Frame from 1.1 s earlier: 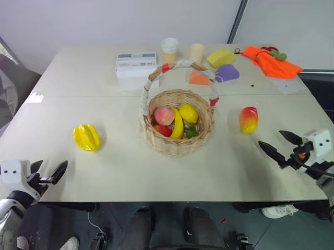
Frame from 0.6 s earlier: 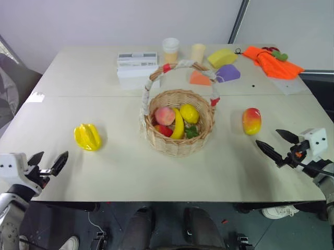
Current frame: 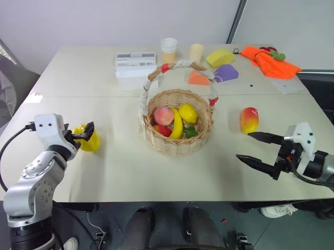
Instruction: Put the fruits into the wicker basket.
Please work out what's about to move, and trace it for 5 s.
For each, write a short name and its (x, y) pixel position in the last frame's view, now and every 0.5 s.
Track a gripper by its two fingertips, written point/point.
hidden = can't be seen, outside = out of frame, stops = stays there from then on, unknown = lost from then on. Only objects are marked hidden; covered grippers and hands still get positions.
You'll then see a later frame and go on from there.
yellow starfruit: (87, 137) (99, 132) (114, 125) (129, 119) (168, 121) (193, 132) (193, 132) (189, 130) (187, 129) (187, 129) (194, 122)
red and yellow mango: (249, 120) (251, 121) (254, 122) (256, 123) (256, 123) (254, 121) (256, 118) (233, 116) (199, 121) (175, 127) (180, 117)
wicker basket with handle: (178, 112) (181, 112) (184, 112) (187, 113) (185, 111) (182, 112) (181, 112) (177, 111) (174, 110) (174, 110) (184, 102)
left gripper: (68, 124)/(93, 121) (84, 123)/(107, 125) (104, 120)/(125, 128) (124, 118)/(142, 131) (166, 108)/(181, 124) (169, 118)/(181, 144) (166, 122)/(177, 150) (146, 120)/(158, 145) (135, 119)/(147, 141) (139, 119)/(152, 141) (146, 116)/(160, 138)
right gripper: (247, 134)/(236, 155) (241, 126)/(229, 149) (231, 121)/(221, 145) (221, 115)/(212, 142) (234, 111)/(220, 134) (257, 107)/(238, 117) (262, 110)/(248, 119) (239, 110)/(225, 124) (216, 114)/(203, 134) (209, 113)/(197, 134) (223, 86)/(209, 95)

